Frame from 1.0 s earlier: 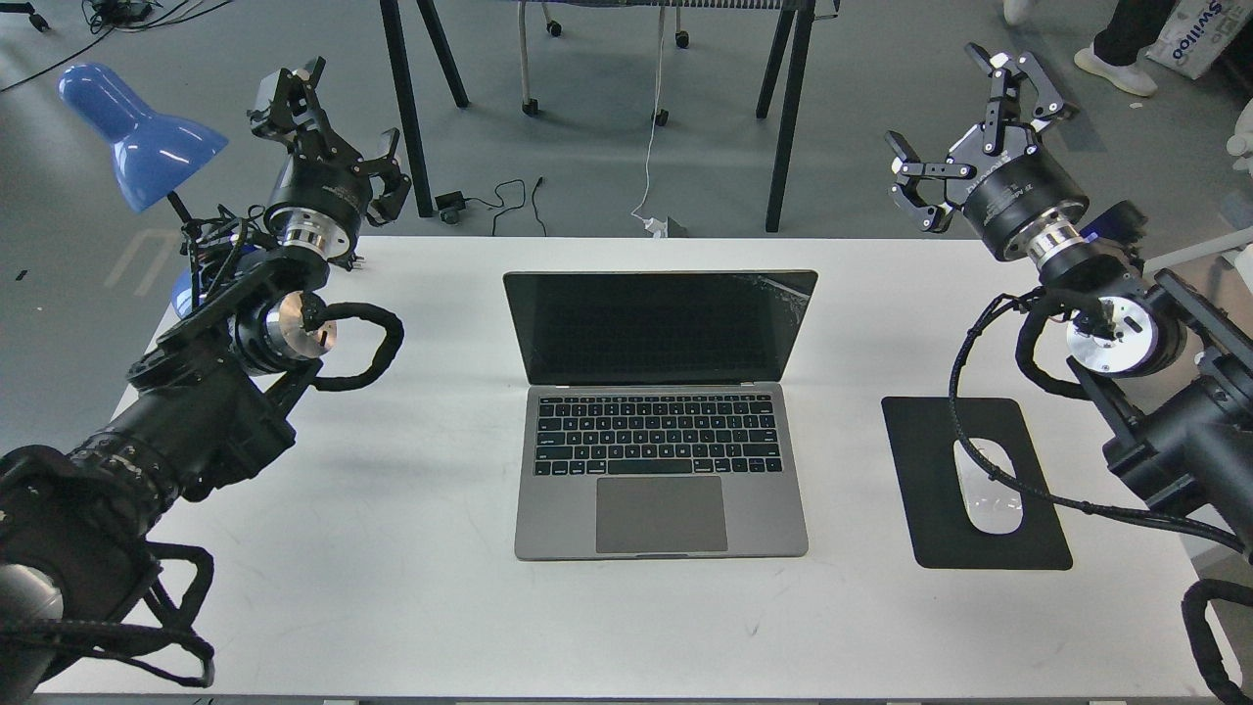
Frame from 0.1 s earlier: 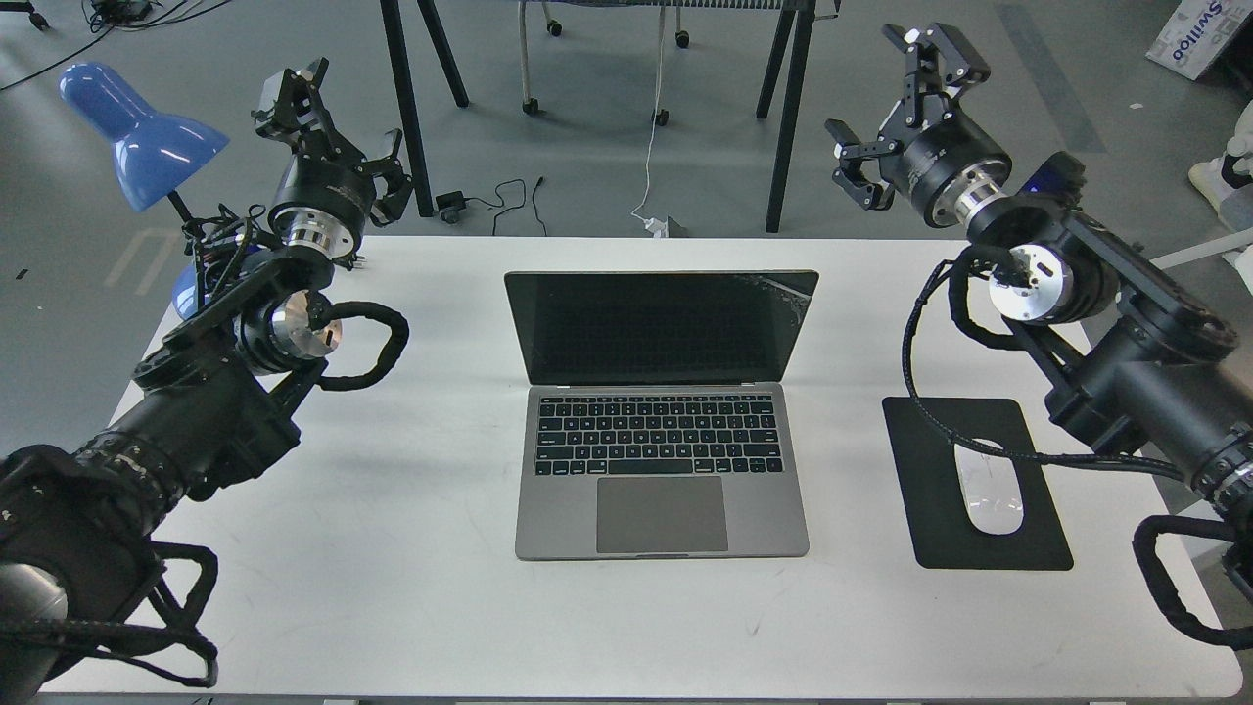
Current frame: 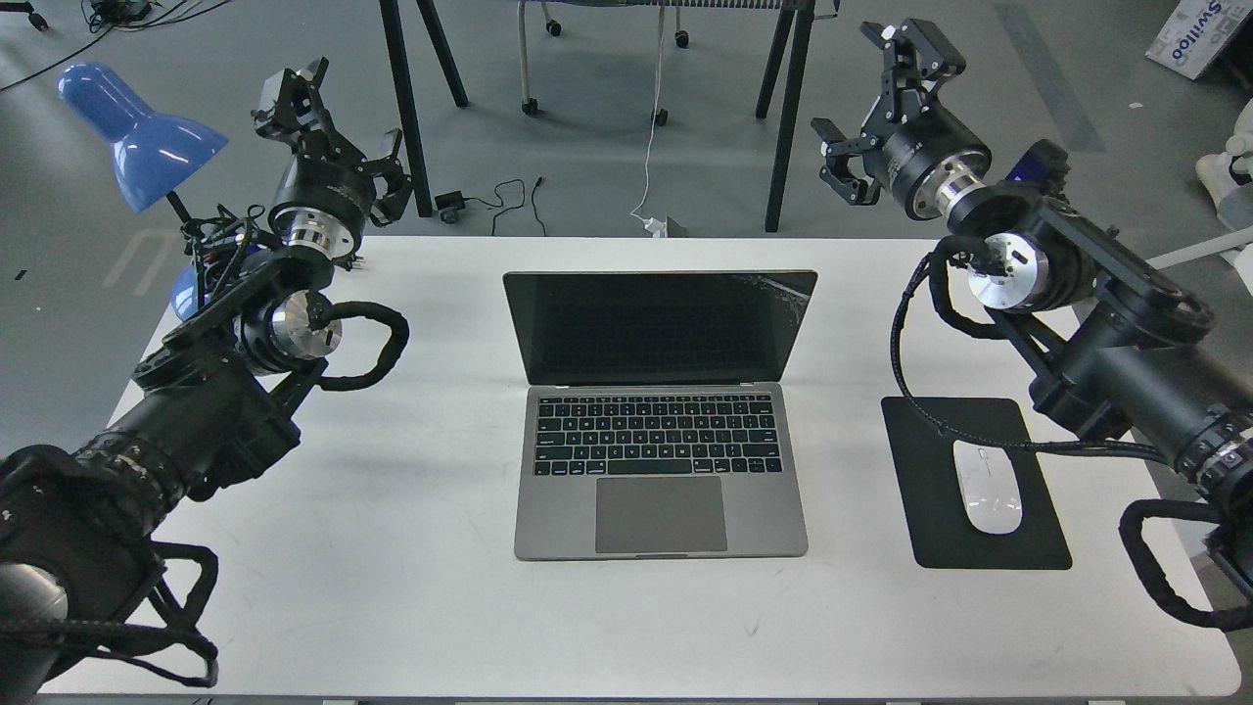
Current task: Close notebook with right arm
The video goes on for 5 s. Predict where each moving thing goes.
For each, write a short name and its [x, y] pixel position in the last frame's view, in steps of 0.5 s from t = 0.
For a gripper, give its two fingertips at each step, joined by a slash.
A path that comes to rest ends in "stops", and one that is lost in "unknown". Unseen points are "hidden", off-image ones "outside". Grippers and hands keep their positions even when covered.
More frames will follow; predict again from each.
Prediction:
grey laptop: [660, 415] [660, 415] [660, 415] [660, 415] [660, 422] [661, 441] [662, 468] stops
robot's right gripper: [860, 26]/[816, 115] [795, 52]/[773, 138] [773, 75]/[767, 157] [726, 110]/[736, 187] [703, 146]/[719, 221] [689, 205]/[712, 278] [683, 298]/[711, 366] [682, 380]/[711, 445] [701, 417]/[734, 476] [704, 414]/[737, 473] [814, 142]/[804, 221]

